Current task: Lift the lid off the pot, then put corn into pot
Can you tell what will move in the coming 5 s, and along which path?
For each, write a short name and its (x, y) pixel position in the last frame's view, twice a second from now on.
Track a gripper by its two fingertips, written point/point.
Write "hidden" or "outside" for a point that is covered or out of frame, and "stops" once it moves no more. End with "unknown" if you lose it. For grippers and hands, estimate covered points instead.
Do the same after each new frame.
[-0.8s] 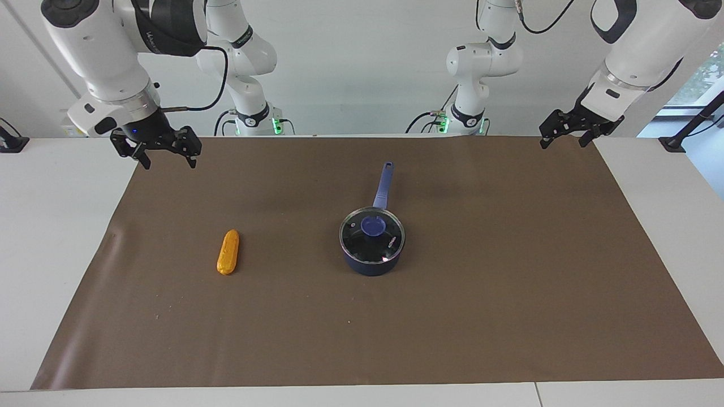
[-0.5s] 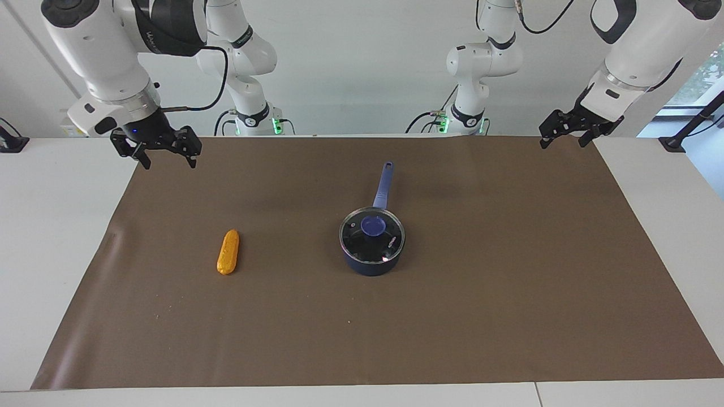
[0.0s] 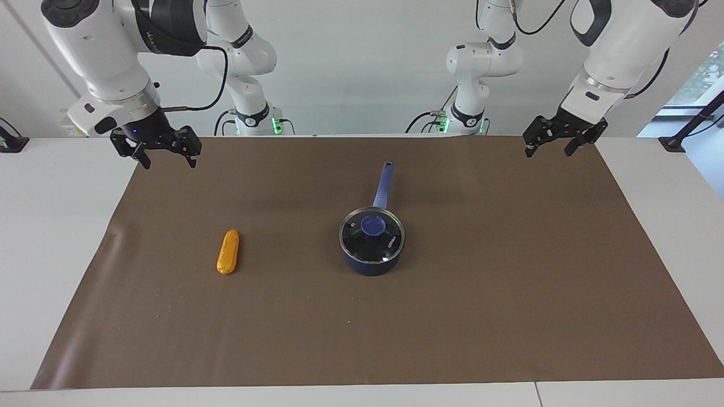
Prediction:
yellow corn cob: (228, 252) (228, 252) (228, 252) (228, 252) (228, 252) (228, 252) (228, 251) (230, 242) (249, 236) (270, 231) (294, 227)
robot's left gripper: (531, 153)/(568, 152) (427, 190)/(463, 190) (365, 217)/(400, 219) (357, 218)/(391, 225) (358, 224)/(392, 232) (360, 227)/(393, 234) (360, 230)/(393, 237) (360, 230)/(391, 237) (362, 231)/(385, 236) (363, 231)/(385, 236) (374, 225)/(398, 229)
robot's right gripper: (149, 165)/(191, 165) (149, 165)/(191, 165) (149, 164)/(191, 164) (166, 178)/(206, 174) (204, 243)/(239, 240) (212, 253)/(243, 250) (221, 250)/(235, 248) (221, 237)/(235, 235) (228, 231)/(243, 229) (267, 222)/(283, 220) (280, 223)/(296, 221)

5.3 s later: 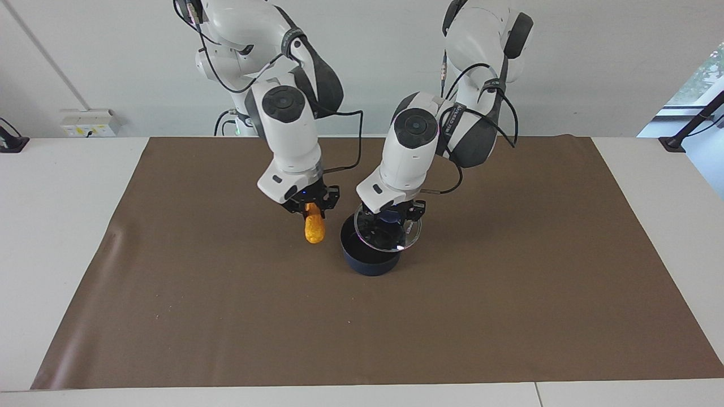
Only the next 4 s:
yellow corn cob: (313, 223) (343, 218) (368, 225) (373, 234) (374, 239) (371, 245) stops
glass lid with blue knob: (388, 225) (458, 223) (553, 234) (551, 237) (542, 235) stops
robot's left gripper: (377, 218)/(401, 223) (449, 219)/(474, 220) (550, 233)/(573, 232) (547, 236)/(568, 234) (539, 235)/(559, 233) (539, 234)/(566, 232) (550, 224)/(583, 223) (565, 168)/(601, 167) (534, 158)/(570, 157)
robot's right gripper: (306, 218)/(321, 216) (336, 213)/(350, 212) (360, 220)/(374, 220) (368, 228)/(382, 227) (366, 235)/(380, 235) (352, 238)/(385, 237) (264, 222)/(302, 223) (185, 177)/(227, 175) (142, 161)/(183, 158)

